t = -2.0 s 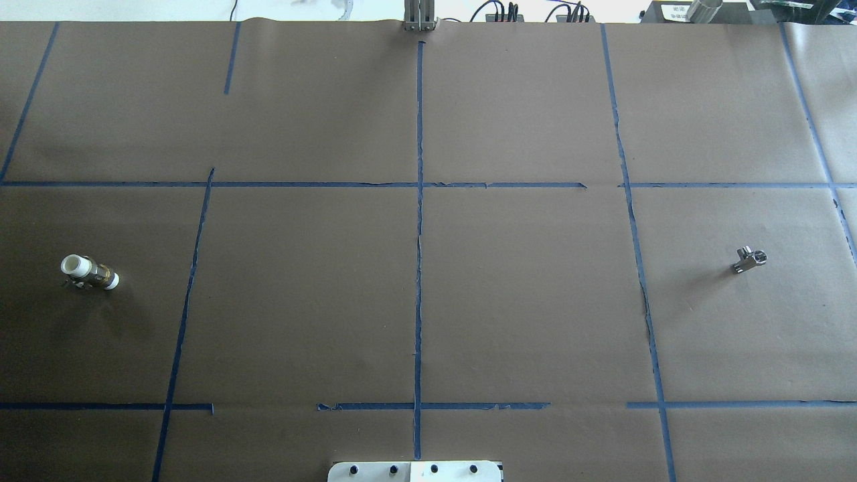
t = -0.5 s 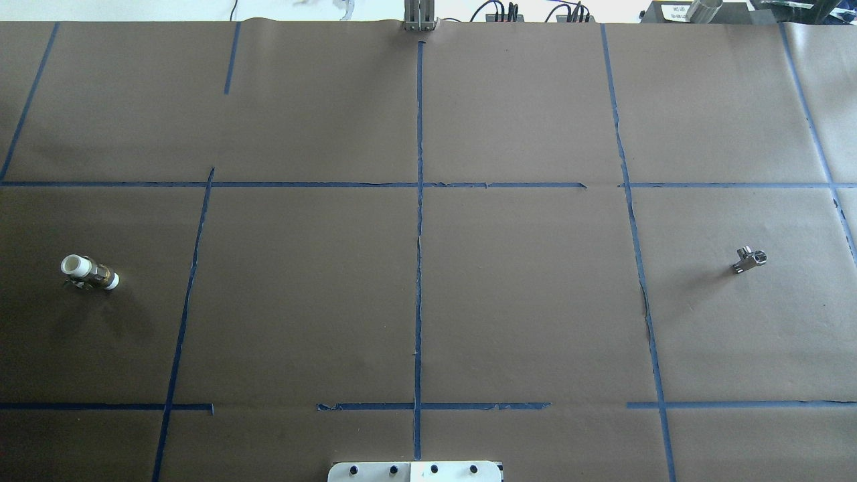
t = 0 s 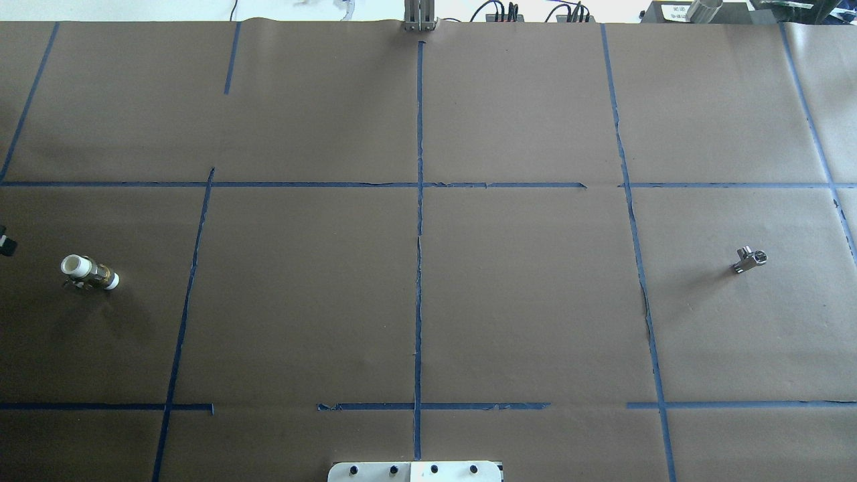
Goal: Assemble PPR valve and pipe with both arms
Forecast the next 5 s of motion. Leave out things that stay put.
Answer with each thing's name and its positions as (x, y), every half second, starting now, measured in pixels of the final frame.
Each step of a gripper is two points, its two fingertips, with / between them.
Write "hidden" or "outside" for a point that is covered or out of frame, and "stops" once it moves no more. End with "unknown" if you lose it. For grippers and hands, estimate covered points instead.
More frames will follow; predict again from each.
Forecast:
white and brass PPR valve: (90, 273) (90, 273) (90, 273) (90, 273) (91, 274) (95, 271) (128, 259) (221, 240) (292, 246) (363, 252) (421, 257)
robot's left gripper: outside/(9, 253) (21, 260)/(77, 262) (49, 265)/(103, 269) (55, 265)/(106, 269) (67, 267)/(101, 269) (75, 265)/(99, 267) (111, 243)/(136, 243) (213, 234)/(239, 233) (326, 250)/(352, 248) (392, 248)/(417, 245) (409, 257)/(433, 254)

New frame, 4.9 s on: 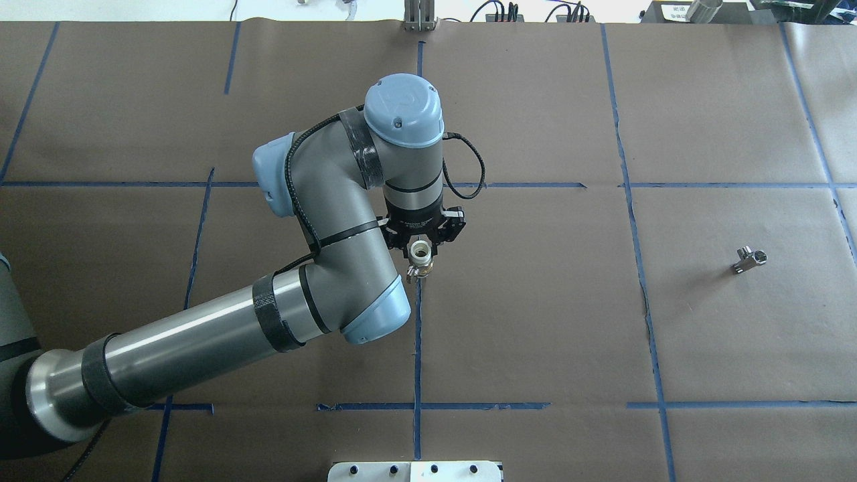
robot's left gripper: (408, 255)/(433, 252) (410, 260)/(434, 258) (411, 260)/(435, 257) (411, 258)/(435, 255) (407, 257)/(430, 254) (394, 257)/(434, 253) (389, 255)/(442, 249) (361, 259)/(418, 253) (320, 267)/(378, 260) stops
robot's right gripper: outside outside outside outside outside outside outside outside (761, 249)/(809, 241) (733, 247)/(778, 240) (731, 258)/(776, 250)

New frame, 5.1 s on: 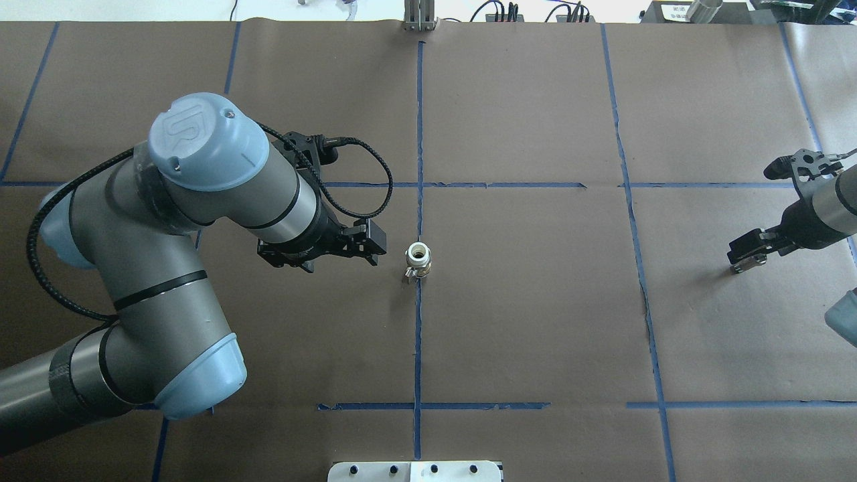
chrome tee pipe fitting: (749, 260) (749, 260) (749, 260) (746, 255) (658, 217) (521, 220) (483, 229) (453, 237) (423, 245) (418, 250) (418, 250)
robot's left gripper: (315, 267)/(373, 260) (316, 267)/(374, 260) (315, 267)/(373, 260) (315, 267)/(373, 260) (312, 267)/(370, 260) (291, 275)/(349, 268) stops
robot's right gripper: (730, 259)/(775, 251) (732, 263)/(769, 257) (736, 264)/(764, 260) (736, 258)/(750, 256) (654, 217)/(669, 219) (516, 214)/(531, 222) (435, 223)/(450, 232) (418, 229)/(434, 239) (414, 239)/(429, 248) stops

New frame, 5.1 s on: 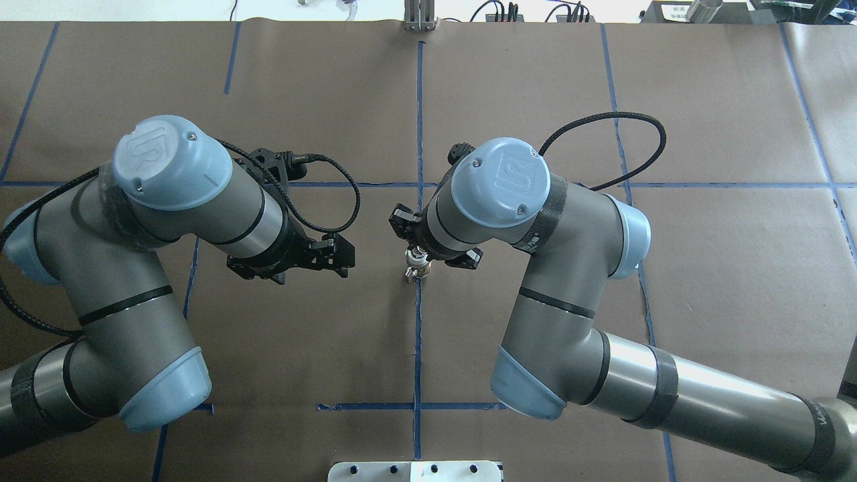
robot's left gripper: (287, 279)/(344, 273) (287, 278)/(344, 272) (285, 278)/(342, 271) (240, 273)/(298, 271) (125, 258)/(183, 266) outside/(48, 251) outside outside outside outside outside
robot's right gripper: (413, 245)/(428, 253) (401, 237)/(440, 259) (399, 232)/(447, 259) (485, 237)/(537, 264) (653, 223)/(708, 232) (819, 222)/outside outside outside outside stops

